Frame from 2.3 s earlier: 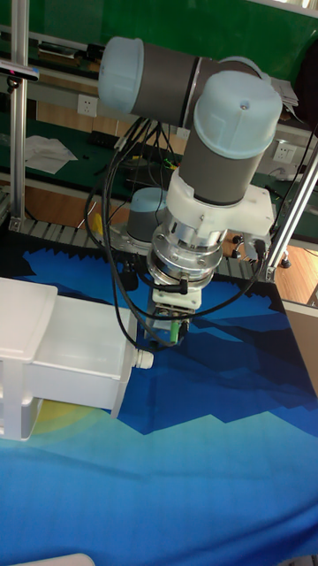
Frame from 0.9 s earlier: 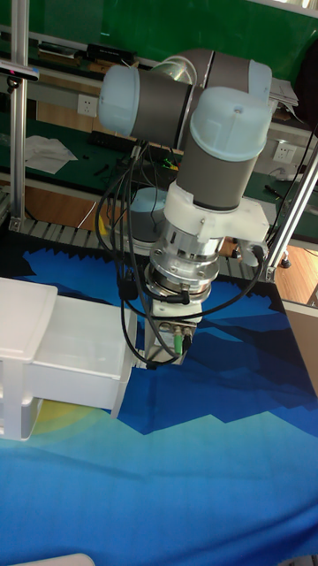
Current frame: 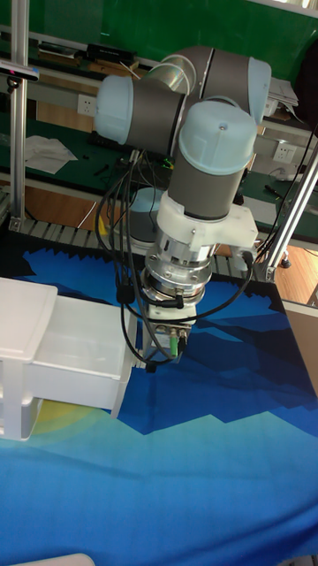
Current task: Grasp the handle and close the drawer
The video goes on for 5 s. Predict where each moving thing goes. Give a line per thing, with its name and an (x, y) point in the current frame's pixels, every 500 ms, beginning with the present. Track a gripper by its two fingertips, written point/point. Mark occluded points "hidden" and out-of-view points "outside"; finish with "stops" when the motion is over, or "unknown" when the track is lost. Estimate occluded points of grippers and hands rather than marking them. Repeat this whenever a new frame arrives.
white plastic drawer with white knob: (79, 354) (79, 354) (79, 353) (79, 353) (79, 353) (78, 353) (78, 352) (79, 350) (77, 350) (74, 349) (65, 347)
robot gripper: (150, 371)/(154, 344) (146, 368)/(149, 345) (143, 366)/(145, 347) (140, 364)/(142, 348) (141, 366)/(144, 347) (143, 367)/(145, 347) (144, 368)/(146, 347) (142, 365)/(144, 347) (138, 364)/(140, 347) (134, 363)/(136, 346) (121, 359)/(123, 343)

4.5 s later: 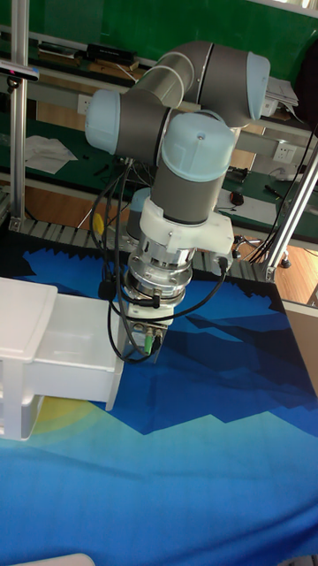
white plastic drawer with white knob: (74, 349) (65, 347) (55, 345) (47, 342) (37, 337) (25, 332) (21, 330) (22, 331) (22, 332) (21, 335) (19, 338)
white plastic drawer cabinet: (20, 357) (21, 356) (21, 355) (22, 353) (23, 349) (24, 344) (25, 343) (25, 343) (26, 344) (25, 347) (23, 350)
robot gripper: (134, 363)/(136, 346) (121, 359)/(123, 343) (108, 356)/(111, 340) (97, 351)/(100, 335) (85, 342)/(88, 327) (73, 333)/(75, 318) (68, 329)/(70, 315) (68, 330)/(71, 316) (68, 331)/(71, 317) (66, 334)/(69, 319) (64, 337)/(67, 323)

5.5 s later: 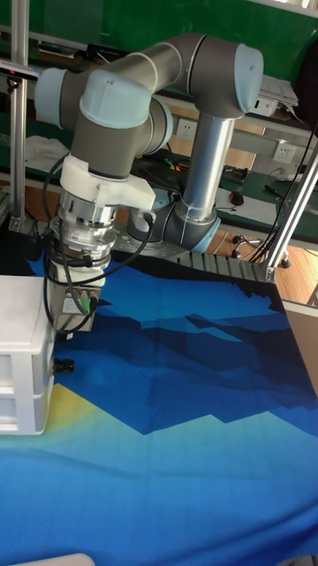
white plastic drawer with white knob: (17, 342) (14, 346) (14, 346) (16, 347) (17, 347) (19, 348) (18, 347) (16, 345) (15, 353) (15, 356) (15, 356)
white plastic drawer cabinet: (22, 354) (21, 355) (20, 358) (21, 358) (22, 359) (23, 359) (22, 358) (22, 357) (21, 363) stops
robot gripper: (61, 341)/(64, 326) (60, 343)/(63, 328) (58, 346)/(61, 330) (60, 346)/(62, 330) (62, 346)/(64, 330) (64, 346)/(66, 330) (61, 344)/(64, 328) (59, 342)/(61, 327) (67, 351)/(68, 328) (80, 359)/(81, 331) (109, 368)/(109, 338)

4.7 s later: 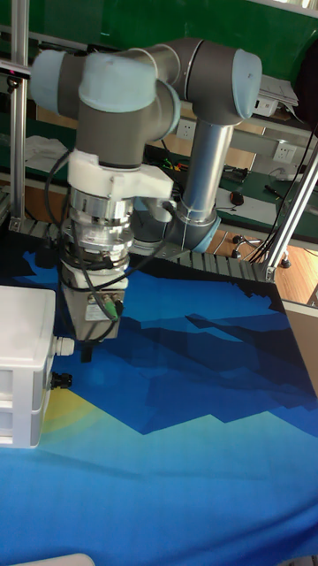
robot gripper: (86, 361)/(86, 332) (124, 372)/(123, 342) (143, 377)/(142, 347) (153, 379)/(152, 349) (152, 373)/(153, 343) (152, 367)/(155, 338) (151, 361)/(155, 332) (151, 354)/(154, 326) (128, 352)/(133, 324) (72, 355)/(81, 327) (67, 357)/(78, 329)

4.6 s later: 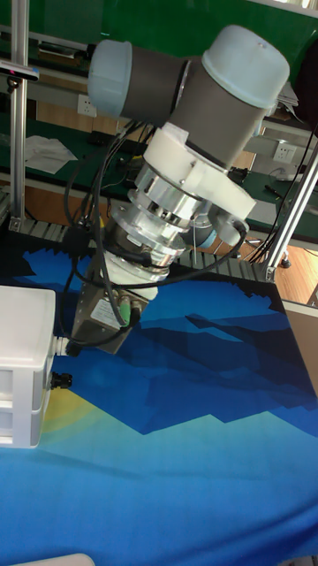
robot gripper: (72, 355)/(81, 327) (66, 358)/(77, 330) (61, 360)/(73, 332) (59, 362)/(72, 333) (72, 359)/(83, 331) (86, 355)/(96, 327) (99, 351)/(108, 324) (99, 351)/(109, 324) (99, 351)/(110, 324) (96, 352)/(107, 325) (90, 353)/(102, 326)

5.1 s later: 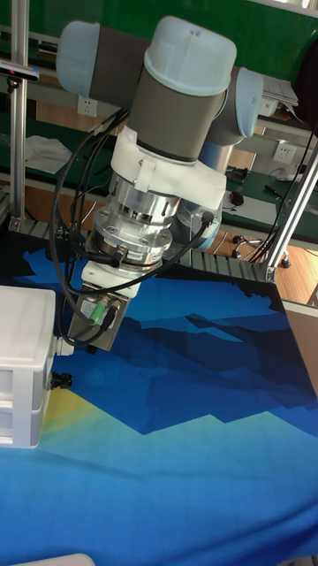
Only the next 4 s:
robot gripper: (90, 353)/(102, 326) (91, 353)/(103, 326) (92, 353)/(104, 327) (96, 352)/(109, 326) (102, 350)/(115, 324) (108, 348)/(121, 323) (119, 345)/(133, 321) (131, 344)/(146, 321) (147, 350)/(164, 327)

